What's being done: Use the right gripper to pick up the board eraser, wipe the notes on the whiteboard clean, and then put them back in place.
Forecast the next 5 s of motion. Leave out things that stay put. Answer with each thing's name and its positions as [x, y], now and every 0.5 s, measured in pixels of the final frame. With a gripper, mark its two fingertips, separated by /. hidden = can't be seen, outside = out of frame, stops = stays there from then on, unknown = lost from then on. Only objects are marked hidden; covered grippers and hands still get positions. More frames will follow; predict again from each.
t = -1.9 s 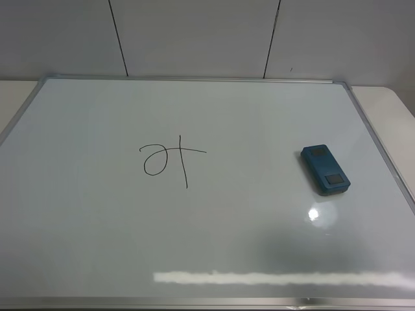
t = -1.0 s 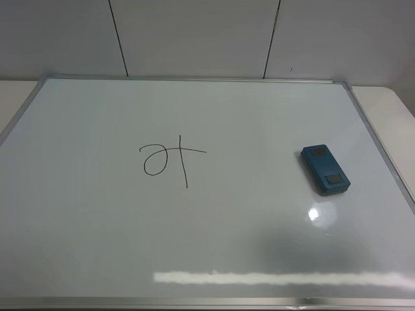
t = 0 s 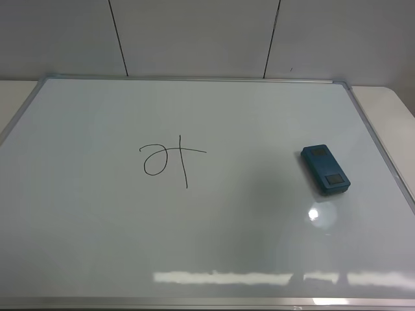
black robot gripper: outside outside [358, 135]/[409, 140] [331, 146]/[390, 149] [316, 155]/[370, 154] [301, 163]/[349, 159] [308, 174]/[356, 168] [311, 172]/[358, 166] [315, 171]/[352, 166] [319, 172]/[345, 168] [321, 174]/[346, 170]

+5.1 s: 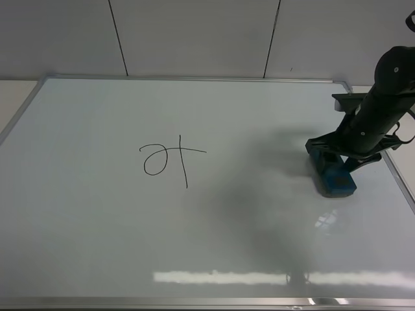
blue board eraser: [332, 171] [310, 156] [267, 121] [235, 133] [203, 146] [176, 157] [164, 165] [152, 166] [153, 170] [170, 155] [189, 143]
black robot gripper: [322, 174]/[346, 171] [300, 159]/[323, 153] [258, 126]/[276, 117] [225, 139]/[242, 128] [192, 153]/[207, 139] [163, 166]/[178, 150] [153, 174]/[167, 158] [142, 176]/[155, 159] [142, 180]/[156, 162] [161, 162]/[174, 147] [179, 149]/[193, 135]

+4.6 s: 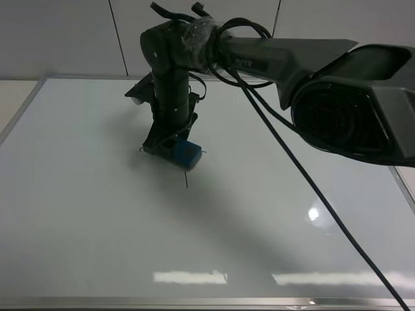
blue board eraser: [175, 151] [192, 141] [202, 136] [175, 154] [156, 181] [147, 186] [138, 190] [132, 193] [137, 185] [143, 176] [148, 167]
black robot gripper: [165, 157]/[179, 143] [183, 147]/[197, 133] [194, 141]/[207, 128] [169, 163]/[177, 146] [148, 192]/[154, 172] [140, 197]/[146, 177] [131, 202]/[139, 182] [125, 205]/[132, 185] [130, 196]/[139, 177] [136, 187]/[145, 168] [141, 177]/[151, 160]

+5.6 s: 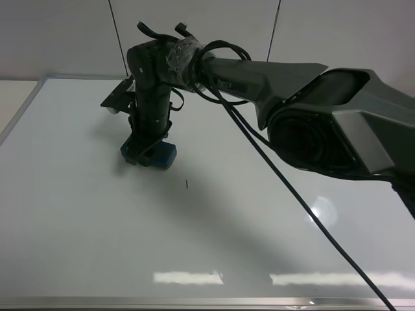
blue board eraser: [148, 153] [155, 136] [151, 144] [126, 168] [127, 185] [147, 191] [183, 183] [223, 173] [217, 175] [178, 174] [160, 156]
black robot gripper: [143, 165]/[152, 148] [149, 148]/[160, 132] [145, 157]/[156, 140] [119, 183]/[130, 163] [116, 200]/[131, 179] [137, 206]/[153, 186] [175, 196]/[192, 179] [213, 186]/[232, 171] [207, 188]/[226, 172] [167, 187]/[185, 170] [150, 168]/[168, 152]

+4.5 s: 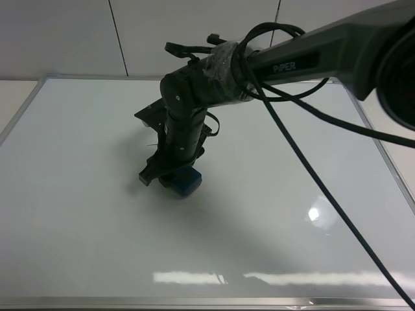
blue board eraser: [176, 174] [160, 155] [152, 141] [158, 133] [163, 125] [169, 107] [175, 82] [215, 83] [294, 129] [325, 164] [338, 174]
black robot gripper: [165, 187]/[184, 170] [149, 167]/[168, 152] [142, 152]/[160, 138] [147, 143]/[166, 130] [153, 135]/[172, 123] [157, 117]/[178, 105] [160, 93]/[185, 81] [196, 92]/[227, 82] [273, 135]/[308, 129] [304, 171]/[339, 167] [318, 180]/[352, 177]

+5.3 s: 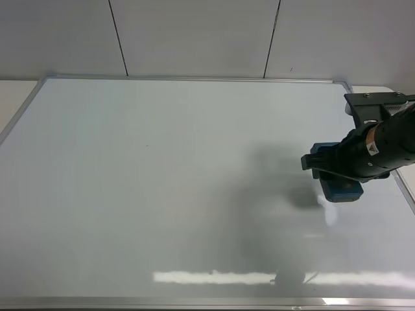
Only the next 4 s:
blue board eraser: [336, 172] [315, 183] stops
black robot gripper: [316, 178]/[350, 175] [311, 174]/[372, 171] [316, 155]/[384, 155] outside outside outside outside outside outside

